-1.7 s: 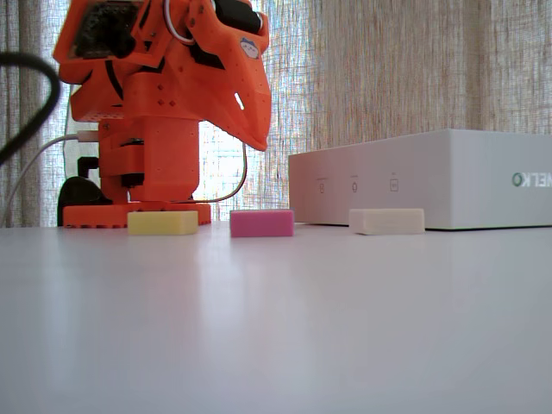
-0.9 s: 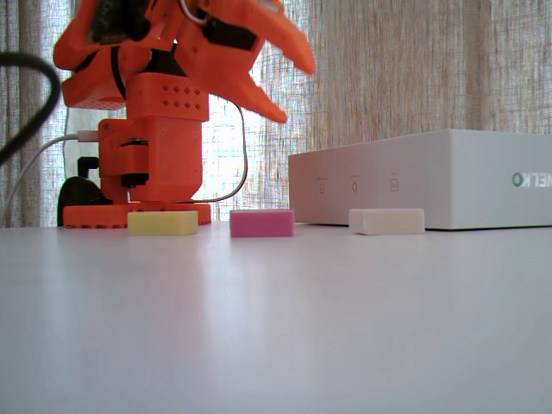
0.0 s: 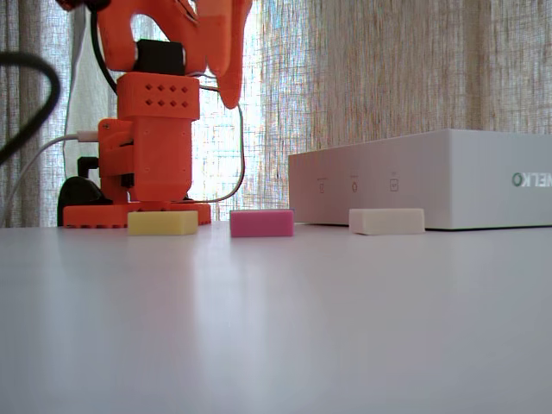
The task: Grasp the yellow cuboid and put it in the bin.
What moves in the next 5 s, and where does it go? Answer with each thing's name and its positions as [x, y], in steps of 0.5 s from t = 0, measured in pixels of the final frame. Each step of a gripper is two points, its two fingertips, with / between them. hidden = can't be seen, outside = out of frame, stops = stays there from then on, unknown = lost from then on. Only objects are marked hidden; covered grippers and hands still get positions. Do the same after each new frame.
yellow cuboid: [162, 223] [162, 223] [162, 223] [163, 222] [164, 221] [168, 201] hidden [451, 83] hidden hidden hidden
orange gripper: [218, 76]/[231, 108] [183, 142]/[202, 160] [148, 208]/[173, 212] [147, 225]/[167, 224] [155, 229]/[167, 225] [163, 208]/[171, 205] outside [468, 66]/[432, 101] outside outside outside

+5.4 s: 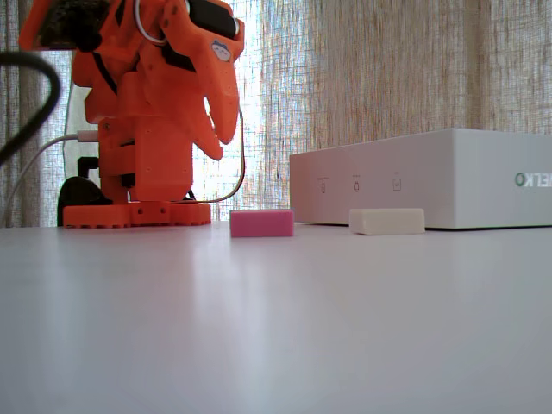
orange gripper: [227, 143]/[218, 160] [210, 158]/[207, 161] [206, 160]/[204, 161] stops

